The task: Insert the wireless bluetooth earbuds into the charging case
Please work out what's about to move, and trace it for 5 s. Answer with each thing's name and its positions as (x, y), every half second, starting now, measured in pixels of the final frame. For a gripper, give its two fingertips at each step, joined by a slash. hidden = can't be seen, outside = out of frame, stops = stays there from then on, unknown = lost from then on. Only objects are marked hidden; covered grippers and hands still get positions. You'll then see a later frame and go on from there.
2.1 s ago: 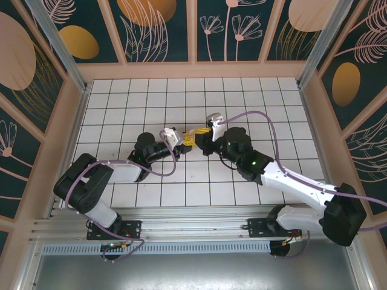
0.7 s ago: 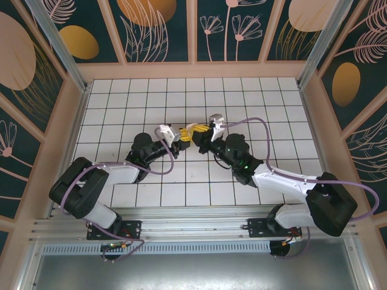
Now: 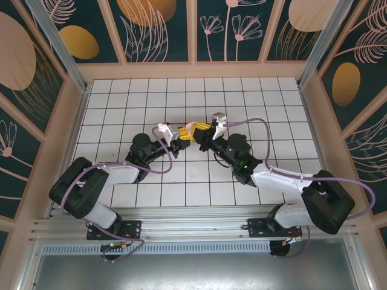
robot's right gripper: (194, 126)/(196, 125) (193, 126)/(195, 125) (191, 127)/(193, 125) (191, 126)/(193, 125) (191, 129)/(193, 127) (192, 133)/(193, 132) (192, 134)/(193, 133) (189, 134)/(190, 133) (188, 132)/(190, 131) (190, 128)/(191, 127) (188, 123)/(189, 122)

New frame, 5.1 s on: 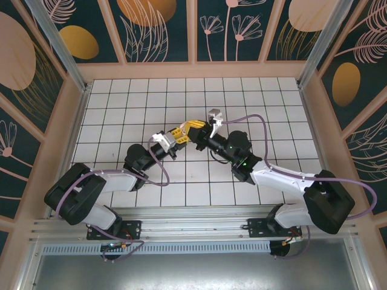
robot's right gripper: (187, 124)/(189, 123) (188, 125)/(189, 124) (189, 128)/(191, 127) (188, 129)/(190, 128) (191, 125)/(193, 124) (189, 125)/(191, 123) (189, 125)/(190, 124) (188, 126)/(190, 125) (187, 131)/(188, 130) (189, 132)/(190, 131) (197, 128)/(198, 126)

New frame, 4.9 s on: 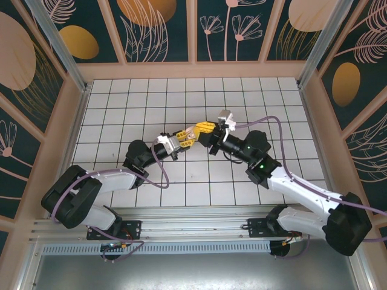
robot's right gripper: (195, 128)/(197, 126) (196, 130)/(197, 128) (193, 132)/(194, 130) (191, 131)/(192, 129) (190, 131)/(191, 129) (191, 133)/(192, 131) (192, 135)/(194, 133) stops

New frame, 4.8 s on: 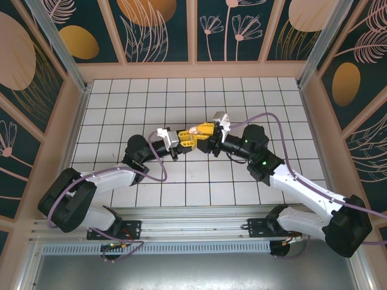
pink charging case: (195, 132) (195, 132) (195, 132) (195, 132) (196, 134) (197, 137) (198, 139) (198, 140) (197, 138) stops
pink earbud: hidden (193, 135) (193, 135) (193, 136) (194, 138) (195, 140) (195, 142) (195, 143) (195, 141) stops
robot's right gripper: (193, 136)/(198, 128) (196, 134)/(200, 127) (198, 131)/(200, 127) (195, 131)/(197, 128) (196, 132)/(197, 130) (196, 136)/(197, 133) (197, 138)/(198, 136) (196, 140)/(197, 137) (197, 141)/(198, 138) (198, 137)/(199, 136) (198, 141)/(202, 136)

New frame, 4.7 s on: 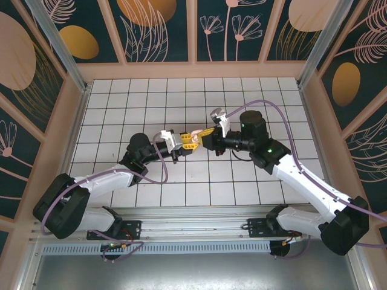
robot's right gripper: (198, 138)/(199, 137) (206, 139)/(211, 131) (208, 145)/(211, 135) (204, 152)/(204, 143) (198, 153)/(198, 144) (196, 150)/(196, 142) (199, 149)/(199, 142) (197, 151)/(197, 143) (196, 150)/(195, 142) (196, 147)/(196, 140) (197, 146)/(196, 140)

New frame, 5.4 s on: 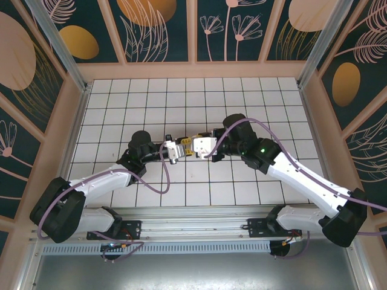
robot's right gripper: (197, 146)/(196, 140) (196, 147)/(196, 140) (196, 144)/(197, 141) (195, 142)/(196, 140) (194, 142)/(196, 139) (192, 147)/(196, 139) (197, 137)/(199, 133) (195, 138)/(195, 138) (196, 142)/(199, 137) (202, 141)/(208, 126) (203, 148)/(203, 135)

